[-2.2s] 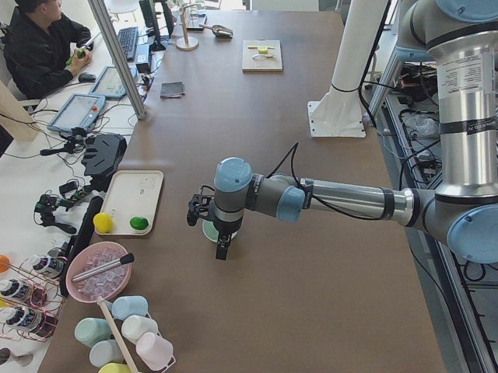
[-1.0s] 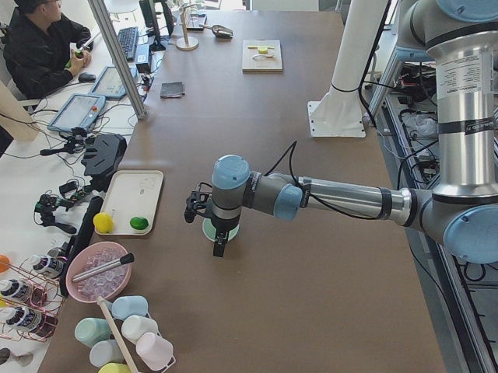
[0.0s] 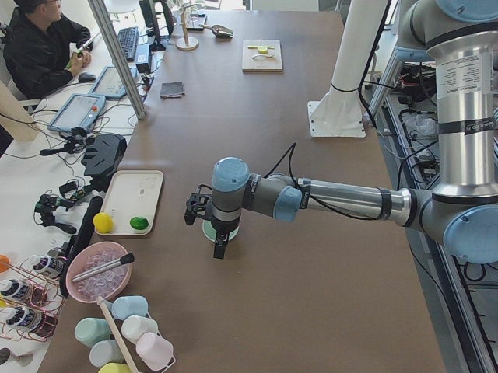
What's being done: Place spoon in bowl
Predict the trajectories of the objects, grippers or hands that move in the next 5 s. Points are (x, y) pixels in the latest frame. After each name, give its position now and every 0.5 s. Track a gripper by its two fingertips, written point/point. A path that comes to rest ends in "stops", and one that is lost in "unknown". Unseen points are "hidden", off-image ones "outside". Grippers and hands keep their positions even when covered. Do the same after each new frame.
light green bowl: (220, 229) (220, 229) (220, 229) (220, 229) (220, 229) hidden hidden hidden (199, 146) (215, 125) (229, 107)
robot's left gripper: (219, 255)/(225, 230) (211, 248)/(219, 223) (195, 249)/(205, 224) (201, 247)/(207, 223) (211, 247)/(217, 224) (216, 249)/(221, 228) (219, 242)/(220, 239) (207, 206)/(207, 205) (202, 156)/(202, 155) (221, 121)/(221, 120) (232, 119)/(232, 118)
robot's right gripper: (243, 6)/outside (242, 6)/outside (241, 5)/outside (238, 8)/(236, 2) (237, 13)/(235, 7) (234, 19)/(233, 13) (233, 23)/(234, 18) (234, 24)/(234, 19) (235, 27)/(236, 22) (242, 38)/(243, 32) (248, 43)/(248, 37)

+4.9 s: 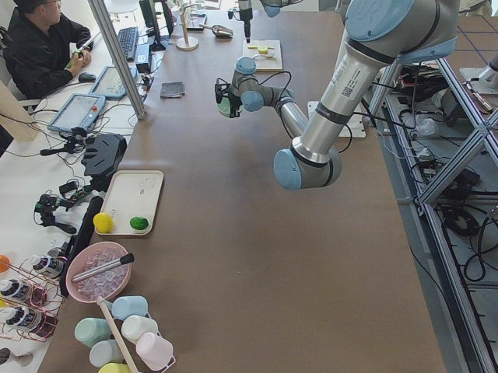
robot's left gripper: (231, 118)/(231, 117) (231, 123)/(231, 122) (231, 123)/(230, 119) (232, 121)/(230, 107) (230, 121)/(229, 106) (230, 121)/(229, 106) (230, 122)/(229, 108) (230, 123)/(229, 109) (231, 124)/(230, 109) (231, 124)/(229, 109) (226, 126)/(226, 111)
robot's right gripper: (247, 43)/(248, 36) (250, 46)/(250, 39) (252, 51)/(252, 44) (253, 53)/(252, 45) (252, 58)/(250, 51) (253, 58)/(251, 52) (256, 57)/(254, 51) stops

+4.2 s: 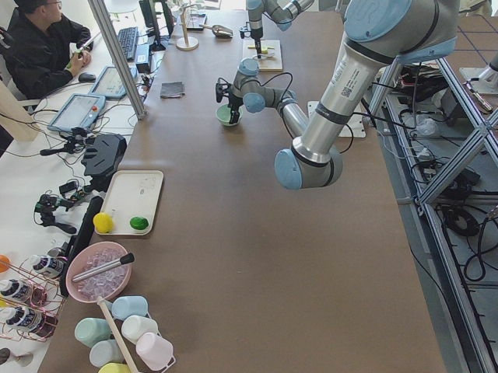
white spoon: (264, 56) (258, 54) (252, 51) (246, 49) (235, 54) (231, 67) (229, 81) (227, 95) (226, 99) (227, 103) (227, 106)
robot's left gripper: (231, 124)/(230, 109) (230, 124)/(229, 109) (218, 131)/(219, 117) (198, 141)/(201, 125) (187, 153)/(192, 137) (178, 178)/(187, 161) (182, 199)/(192, 181) (185, 203)/(194, 185) stops
robot's right gripper: (258, 58)/(257, 55) (257, 57)/(257, 56) (253, 52)/(253, 51) (238, 50)/(238, 48) (226, 54)/(226, 52) (220, 69)/(220, 68) (214, 80)/(214, 78) (217, 95)/(217, 93) (218, 99)/(218, 97) (216, 105)/(216, 103) (217, 109)/(218, 107)

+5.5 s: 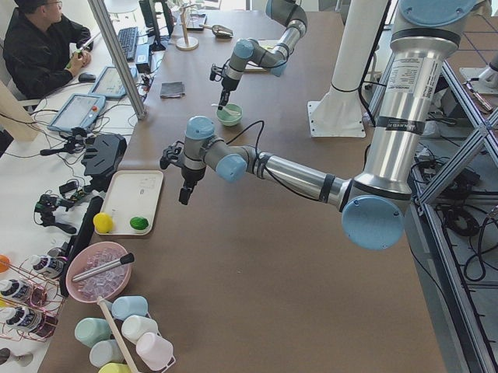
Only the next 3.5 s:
robot's left gripper: (185, 203)/(194, 186) (185, 204)/(194, 186) (185, 204)/(194, 186) (182, 211)/(193, 193) (188, 232)/(200, 210) (192, 251)/(204, 227) (195, 256)/(206, 231) (197, 257)/(208, 232)
robot's right gripper: (218, 109)/(218, 107) (216, 108)/(217, 100) (213, 90)/(215, 81) (222, 51)/(222, 43) (230, 26)/(228, 19) (238, 13)/(236, 7) (241, 7)/(240, 1) (243, 7)/(242, 1)

